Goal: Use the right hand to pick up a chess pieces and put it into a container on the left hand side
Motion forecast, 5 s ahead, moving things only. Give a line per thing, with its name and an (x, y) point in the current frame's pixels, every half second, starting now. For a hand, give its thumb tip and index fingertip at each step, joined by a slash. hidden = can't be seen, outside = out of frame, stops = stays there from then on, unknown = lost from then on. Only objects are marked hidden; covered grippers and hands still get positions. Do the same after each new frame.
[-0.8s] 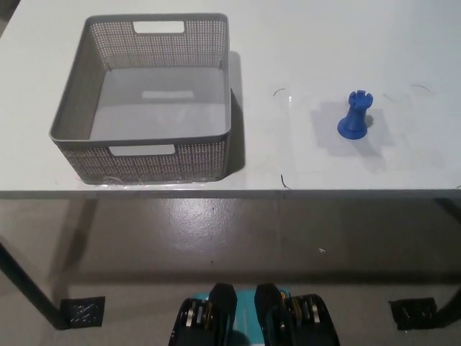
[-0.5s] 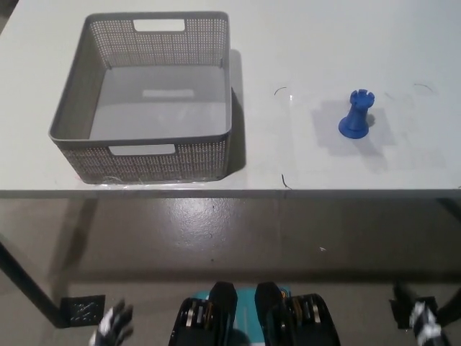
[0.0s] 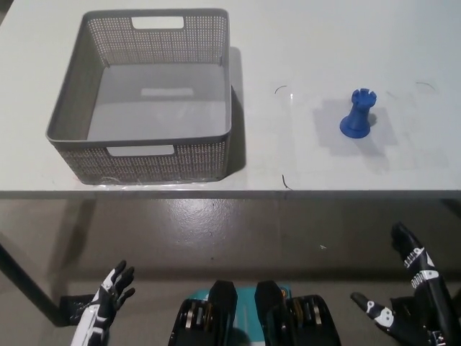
blue rook chess piece: (358, 114) (358, 114) (358, 114) (358, 114) (358, 114) (358, 114) (358, 114) (358, 114) (358, 114) (362, 112) (370, 107)
left robot hand: (103, 286)/(124, 261) (105, 292)/(126, 268) (106, 293)/(128, 268) (108, 291)/(129, 267) (110, 288)/(131, 264) (112, 283)/(132, 259) (114, 279)/(135, 254) (115, 276)/(137, 251) (116, 273)/(137, 248) (117, 267)/(139, 242) (118, 263)/(140, 239)
right robot hand: (352, 295)/(398, 224) (349, 294)/(393, 227) (361, 193)/(419, 120) (346, 117)/(400, 56) (329, 96)/(373, 52) (344, 86)/(387, 49) (340, 87)/(382, 52) (333, 97)/(373, 63) (334, 109)/(373, 76) (349, 109)/(379, 88) (363, 101)/(390, 89)

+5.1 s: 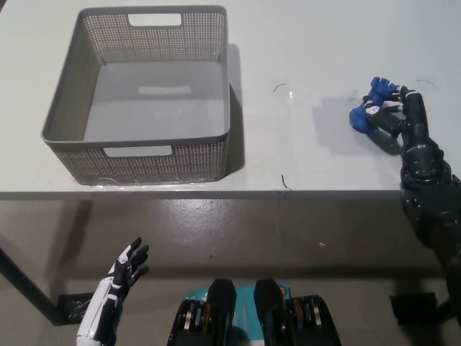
blue rook chess piece: (372, 106) (351, 21) (261, 12) (186, 26) (165, 75) (192, 149) stops
left robot hand: (118, 262)/(140, 239) (119, 259)/(140, 236) (120, 260)/(142, 237) (121, 258)/(144, 235) (124, 250)/(147, 228) (130, 244)/(153, 223) (133, 241)/(156, 221) (133, 257)/(156, 237) (125, 277)/(148, 255) (120, 279)/(143, 256) (123, 247)/(145, 224)
right robot hand: (365, 99)/(392, 88) (346, 19)/(376, 6) (253, 10)/(281, 2) (176, 22)/(201, 9) (153, 61)/(166, 25) (148, 78)/(179, 30) (163, 14)/(205, 0) (241, 12)/(306, 0) (337, 194)/(391, 132) (355, 279)/(398, 220) (361, 289)/(400, 236)

